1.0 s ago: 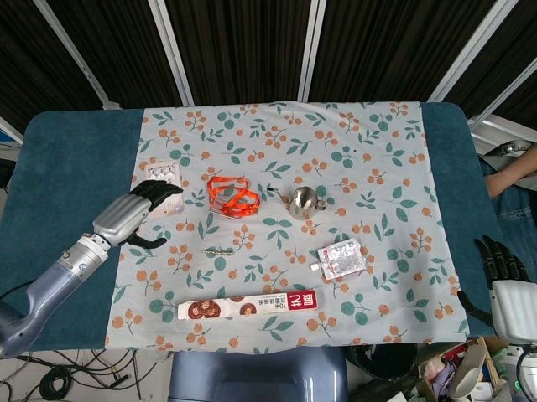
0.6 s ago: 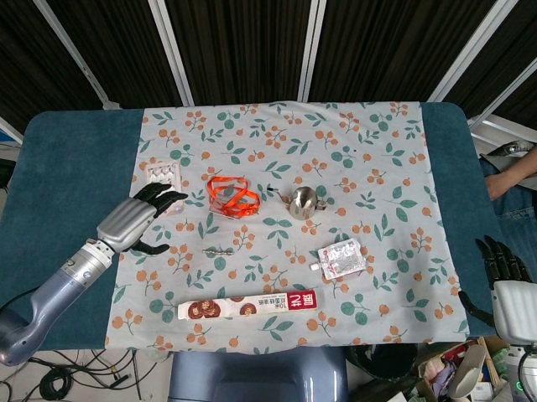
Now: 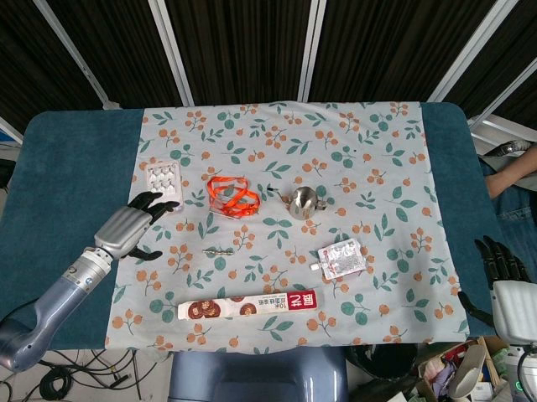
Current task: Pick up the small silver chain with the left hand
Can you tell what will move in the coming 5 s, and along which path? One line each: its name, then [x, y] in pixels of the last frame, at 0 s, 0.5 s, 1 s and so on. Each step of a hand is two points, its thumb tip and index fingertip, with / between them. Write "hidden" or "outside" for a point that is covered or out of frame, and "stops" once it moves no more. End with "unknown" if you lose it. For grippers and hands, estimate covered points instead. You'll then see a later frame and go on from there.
left robot hand: [162, 253]/[180, 203] [164, 264]/[180, 233] [192, 256]/[202, 236] [210, 252]/[217, 239] [215, 251]/[218, 245] [214, 250]/[215, 246] [213, 251]/[214, 248] [216, 251]/[215, 249] [215, 250]/[215, 248] [214, 249]/[214, 246] [216, 242]/[216, 240]

